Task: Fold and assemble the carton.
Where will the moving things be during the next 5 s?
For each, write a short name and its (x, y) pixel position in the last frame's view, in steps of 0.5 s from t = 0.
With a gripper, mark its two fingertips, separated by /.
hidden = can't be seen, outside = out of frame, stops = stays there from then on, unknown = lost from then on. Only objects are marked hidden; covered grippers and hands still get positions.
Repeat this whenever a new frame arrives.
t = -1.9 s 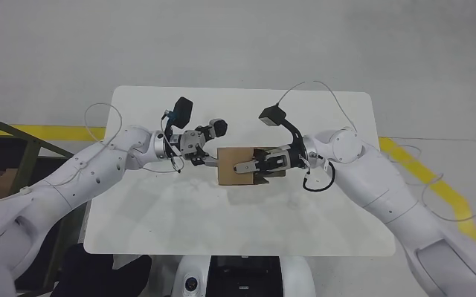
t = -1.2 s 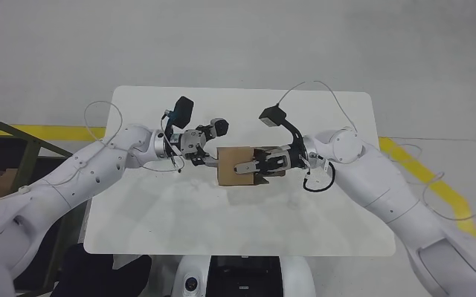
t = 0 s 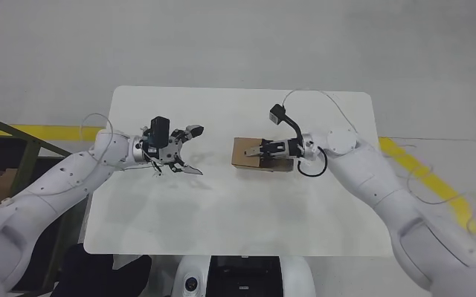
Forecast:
brown cardboard carton: (259, 154) (253, 159) (249, 161) (249, 160) stops
robot's left gripper: (203, 126)/(202, 175) (205, 130)/(203, 178) (205, 129)/(205, 177) (205, 129)/(208, 174) (210, 129)/(216, 172) (211, 129)/(217, 173) (217, 134)/(223, 176) (227, 137)/(233, 177) (228, 137)/(230, 177) (234, 136)/(233, 177) (235, 136)/(234, 176)
robot's right gripper: (244, 153)/(244, 153) (237, 157)/(238, 157) (236, 153)/(242, 160) (249, 148)/(254, 157) (258, 151)/(261, 151) (267, 156)/(269, 151) stops

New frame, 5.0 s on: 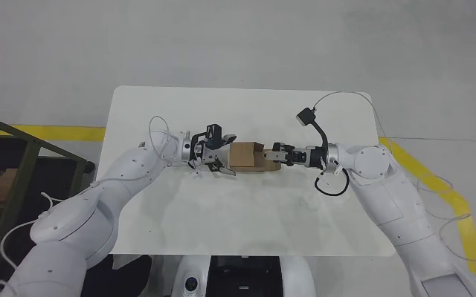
robot's right gripper: (267, 156)/(269, 151) (267, 156)/(269, 151) (266, 156)/(268, 151) (255, 176)/(257, 175) (263, 174)/(263, 174) (263, 163)/(263, 163) (257, 160)/(257, 160) (250, 158)/(250, 158) (248, 158)/(248, 158) (257, 155)/(257, 155) (272, 145)/(272, 145)

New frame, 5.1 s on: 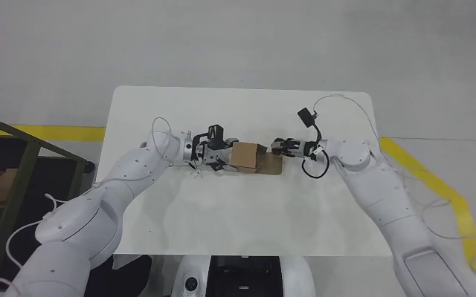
robot's right gripper: (270, 145)/(270, 145) (260, 154)/(260, 154) (250, 157)/(250, 157) (246, 159)/(246, 159) (247, 158)/(247, 158) (264, 145)/(264, 146) (280, 158)/(288, 161) (276, 161)/(284, 164) (268, 162)/(276, 165) (266, 161)/(273, 165) (263, 159)/(268, 163)

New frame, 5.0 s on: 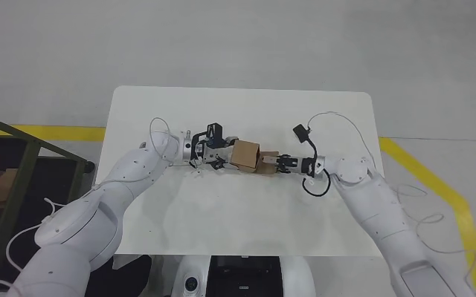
robot's right gripper: (263, 159)/(268, 163) (257, 156)/(263, 160) (262, 157)/(267, 161) (259, 155)/(261, 159) (259, 155)/(261, 158) (258, 155)/(260, 158) stops

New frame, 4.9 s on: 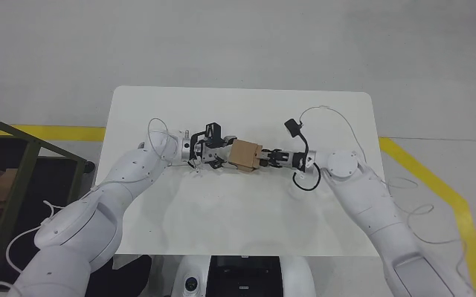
robot's right gripper: (255, 154)/(257, 156) (253, 154)/(257, 156) (257, 155)/(260, 157) (258, 156)/(260, 157) (256, 156)/(259, 157) (253, 156)/(256, 157) (253, 156)/(257, 157) (255, 157)/(257, 158) (252, 156)/(254, 156) (251, 157)/(256, 158) (245, 157)/(251, 158)

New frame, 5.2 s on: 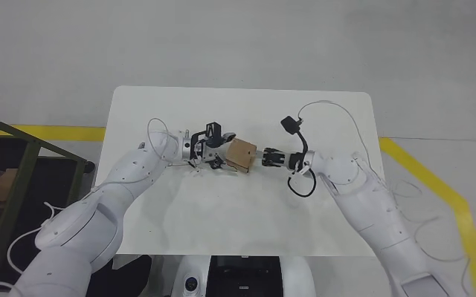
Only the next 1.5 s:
robot's left gripper: (235, 134)/(235, 172) (222, 118)/(228, 157) (179, 84)/(194, 121) (155, 69)/(175, 103)
robot's right gripper: (249, 153)/(262, 156) (280, 136)/(294, 139) (331, 113)/(346, 114) (351, 101)/(365, 102)

